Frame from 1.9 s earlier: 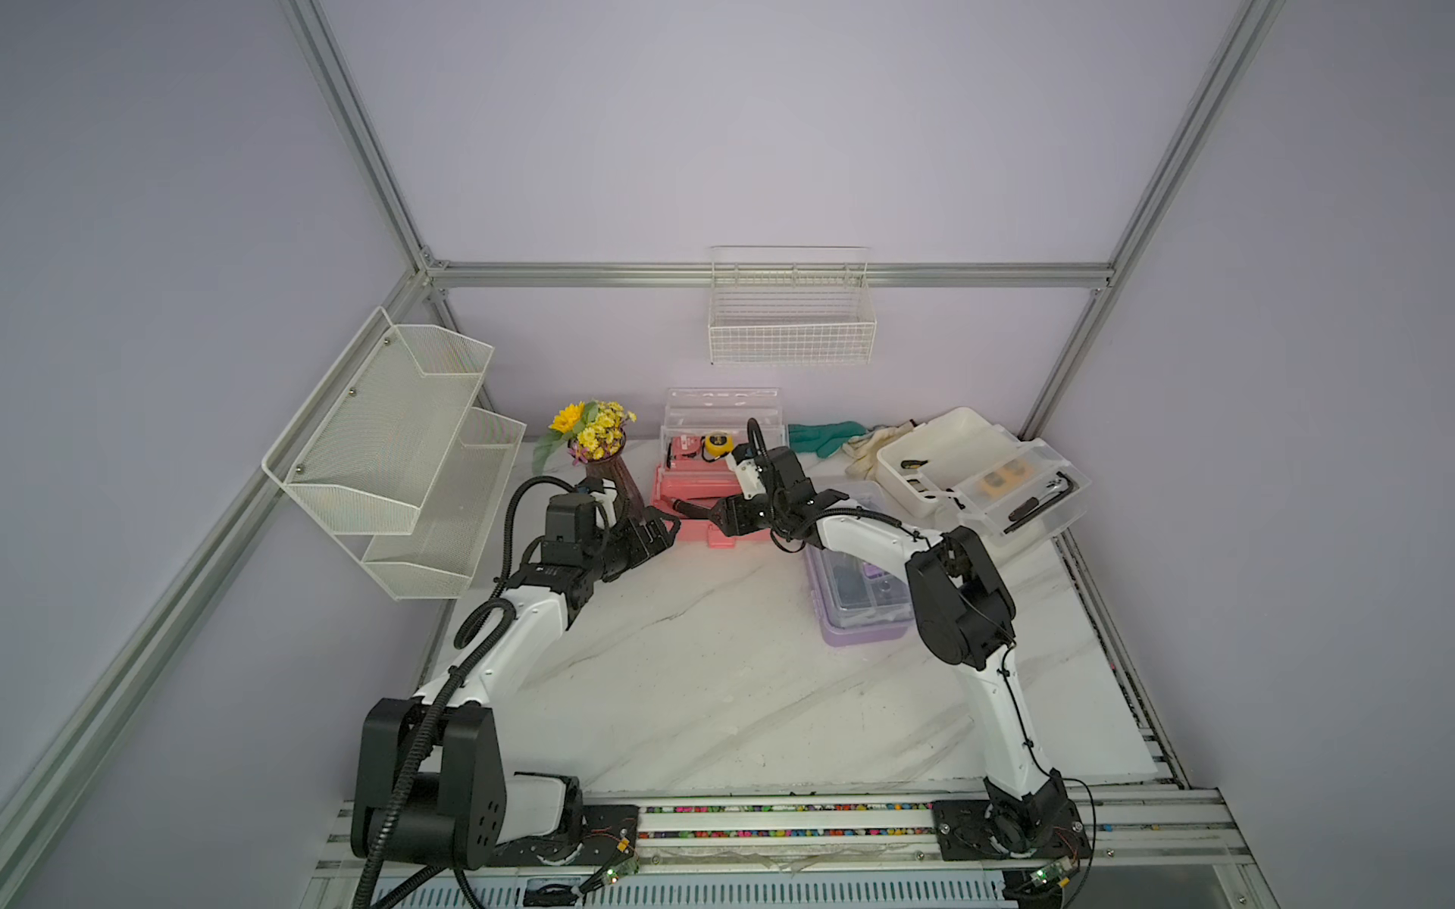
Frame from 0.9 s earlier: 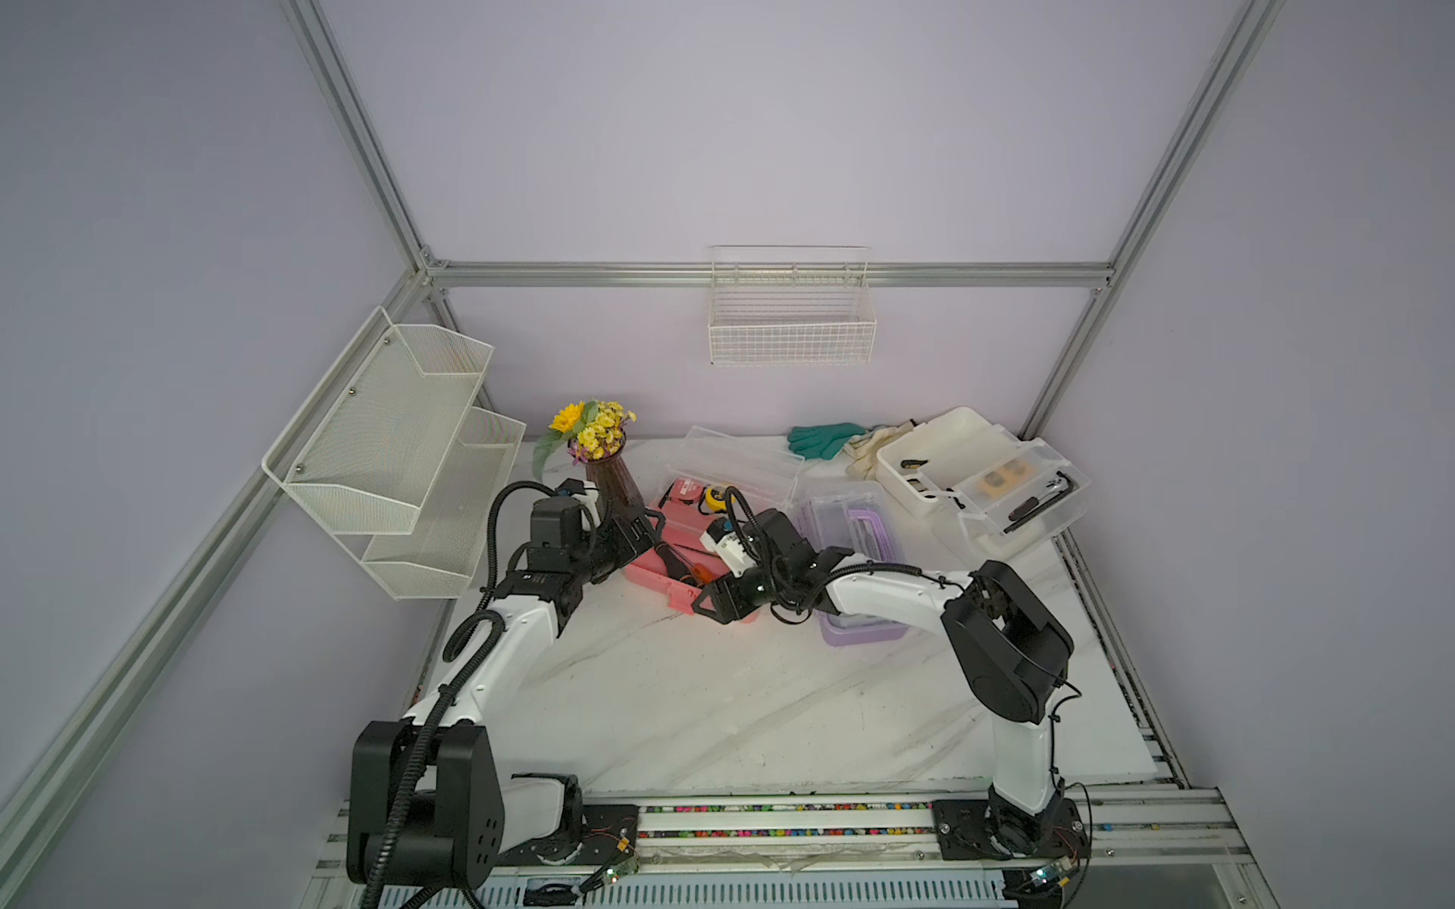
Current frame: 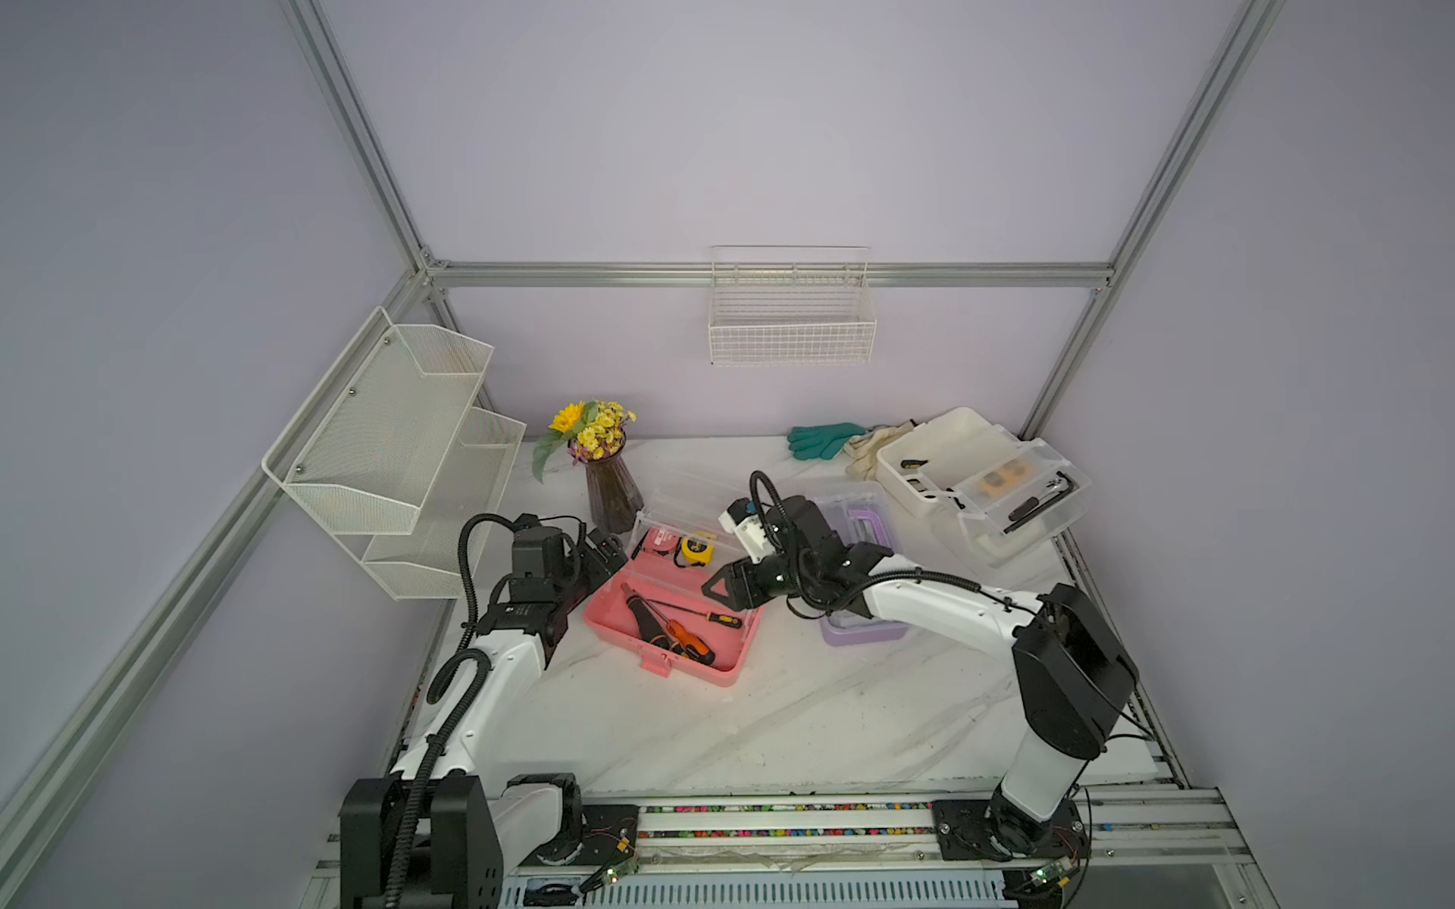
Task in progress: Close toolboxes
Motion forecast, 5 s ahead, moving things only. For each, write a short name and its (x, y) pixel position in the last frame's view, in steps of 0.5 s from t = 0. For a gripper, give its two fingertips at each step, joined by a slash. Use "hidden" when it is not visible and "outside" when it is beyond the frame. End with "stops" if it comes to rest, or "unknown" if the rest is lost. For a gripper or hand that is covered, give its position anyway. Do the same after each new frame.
pink toolbox with clear lid: (687, 582) (687, 582) (687, 582) (687, 582) (687, 582) (694, 584) (704, 586) (714, 588) stops
purple toolbox with clear lid: (855, 561) (855, 561) (857, 563) (881, 558) (894, 553) stops
robot's left gripper: (576, 577)/(616, 540) (580, 594)/(619, 556) (587, 593)/(625, 556) (592, 590)/(629, 554) (593, 589)/(630, 553) (594, 589)/(631, 553) (600, 598)/(637, 562) (605, 602)/(640, 566) (606, 598)/(640, 562) (609, 604)/(639, 565) (630, 623)/(658, 583)
robot's right gripper: (703, 591)/(723, 582) (751, 548)/(768, 547) (779, 561)/(797, 562) (808, 527)/(826, 531) (787, 522)/(804, 525) (786, 528)/(800, 531) (791, 522)/(795, 523) (793, 509)/(796, 509) (791, 493)/(794, 492) (793, 487)/(796, 485) (805, 509)/(808, 507)

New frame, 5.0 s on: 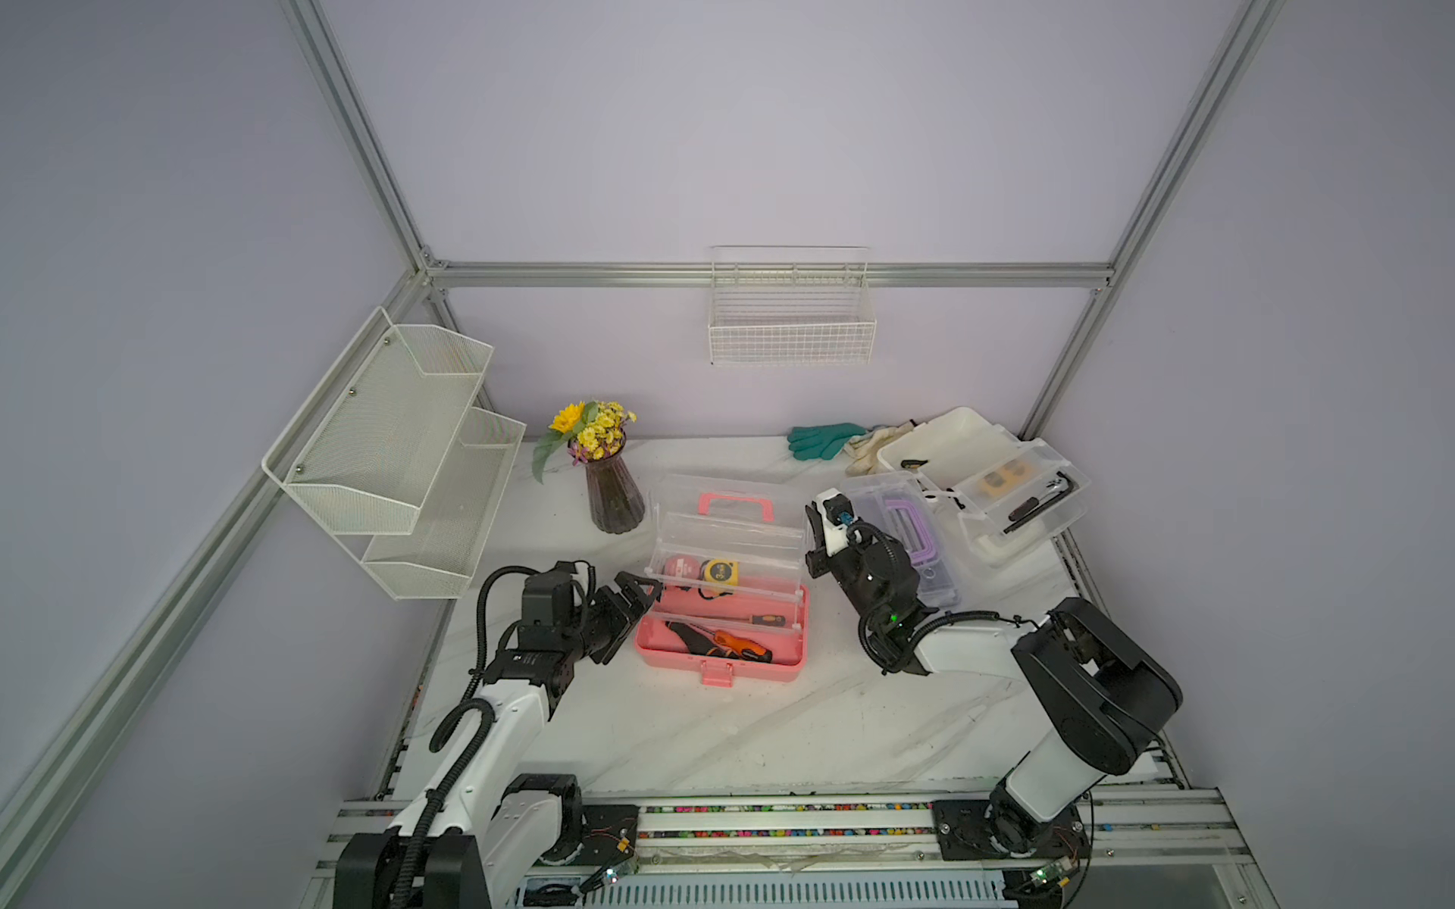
pink toolbox with clear lid: (723, 584) (725, 589) (709, 618) (704, 616) (696, 603) (705, 581) (706, 590) (707, 595) stops
robot's left gripper: (630, 623)/(658, 583) (623, 617)/(654, 577) (615, 585)/(646, 547) (605, 583)/(638, 546) (607, 580)/(639, 543) (611, 574)/(641, 538) (614, 566)/(642, 529) (615, 560)/(641, 524) (615, 555)/(641, 519) (617, 555)/(642, 519) (653, 519)/(690, 495)
robot's right gripper: (805, 509)/(808, 507) (810, 528)/(813, 526) (793, 558)/(796, 556) (782, 558)/(785, 556) (773, 539)/(777, 537) (785, 512)/(789, 511) (787, 536)/(792, 533) (776, 580)/(799, 564) (771, 608)/(822, 574) (772, 640)/(818, 607) (778, 651)/(818, 636)

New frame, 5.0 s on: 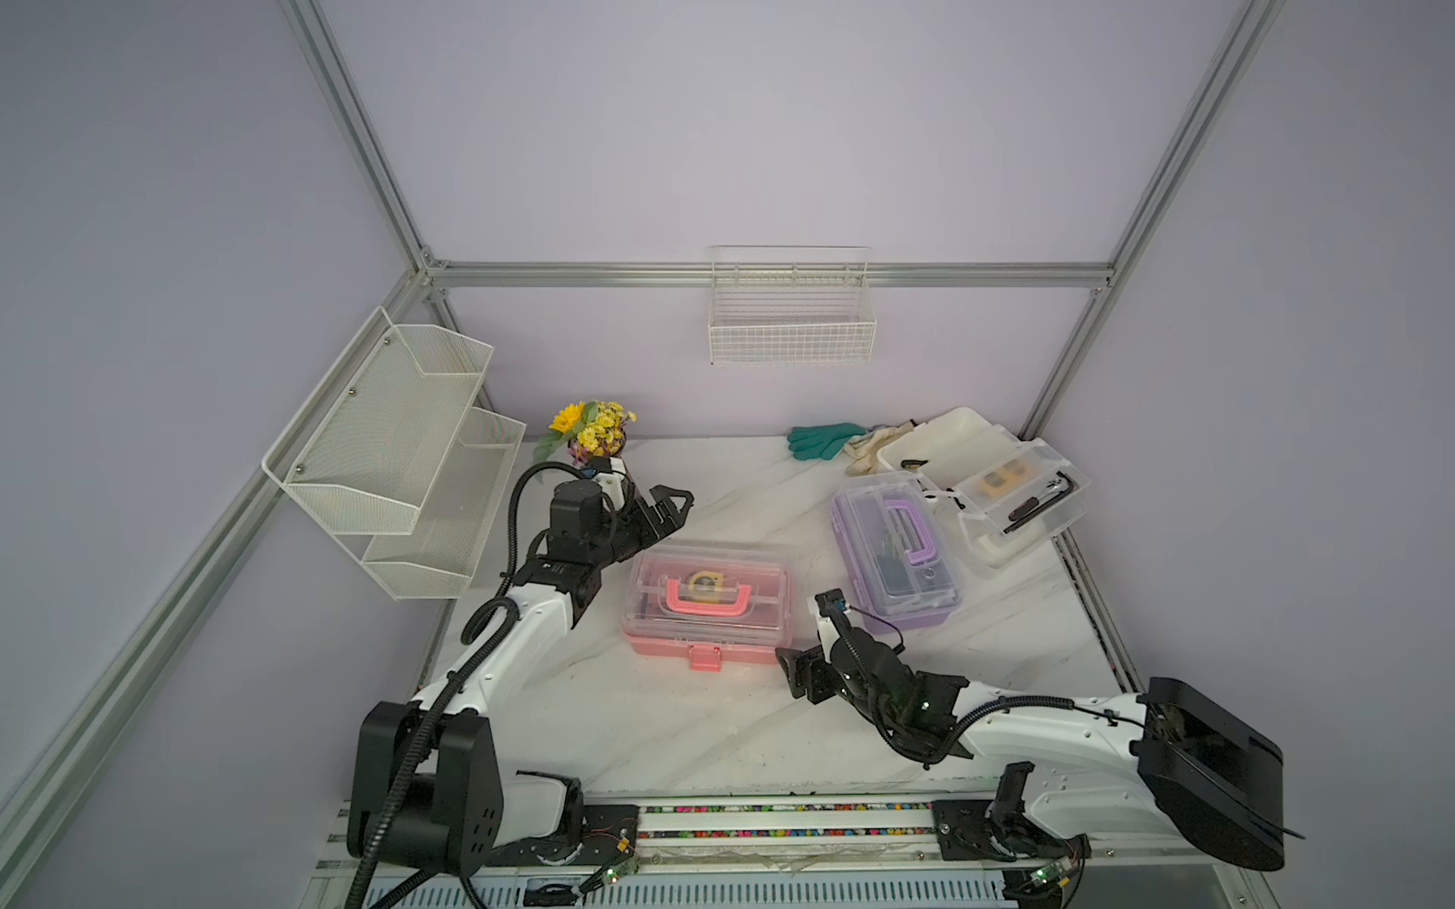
robot's left gripper: (653, 519)/(690, 495) (667, 518)/(708, 501) (664, 538)/(706, 521) (661, 561)/(702, 541) (661, 598)/(701, 574) (649, 591)/(693, 569) stops
robot's right gripper: (778, 651)/(818, 636) (781, 670)/(785, 669) (774, 622)/(783, 620) (774, 604)/(790, 599) (768, 618)/(784, 610) (750, 606)/(769, 594) (763, 652)/(788, 626) (746, 658)/(768, 621) (735, 655)/(752, 617) (738, 649)/(749, 625) (753, 652)/(766, 627)

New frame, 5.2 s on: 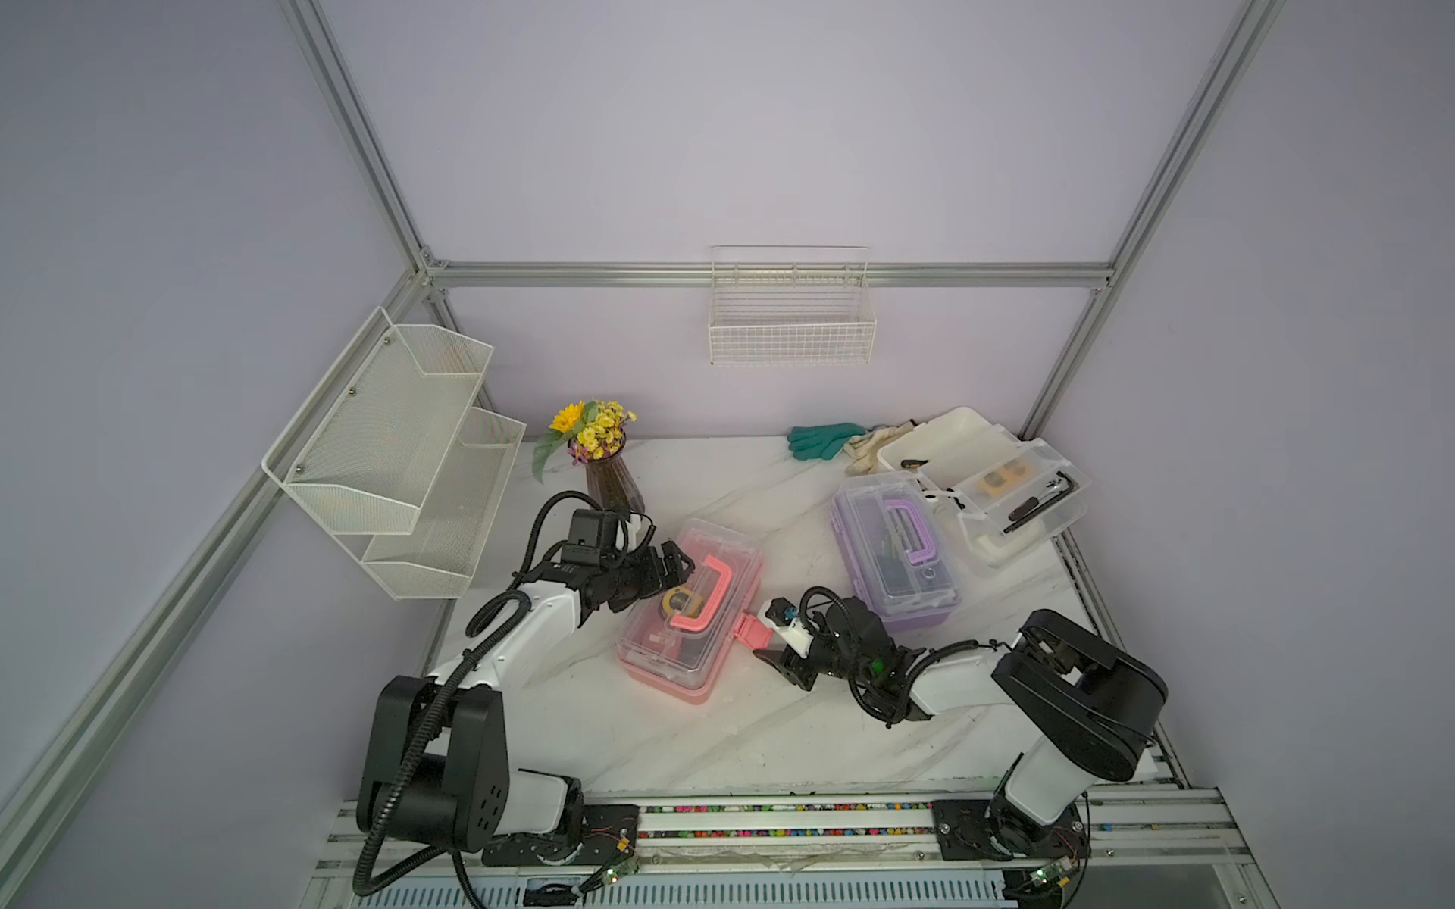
robot's right gripper: (756, 650)/(770, 625) (756, 645)/(769, 619) (744, 629)/(759, 603) (723, 617)/(738, 591) (717, 623)/(732, 598) (711, 622)/(731, 594) (720, 612)/(743, 583) (761, 597)/(781, 589) (758, 634)/(772, 633) (740, 619)/(753, 618) (739, 619)/(751, 617)

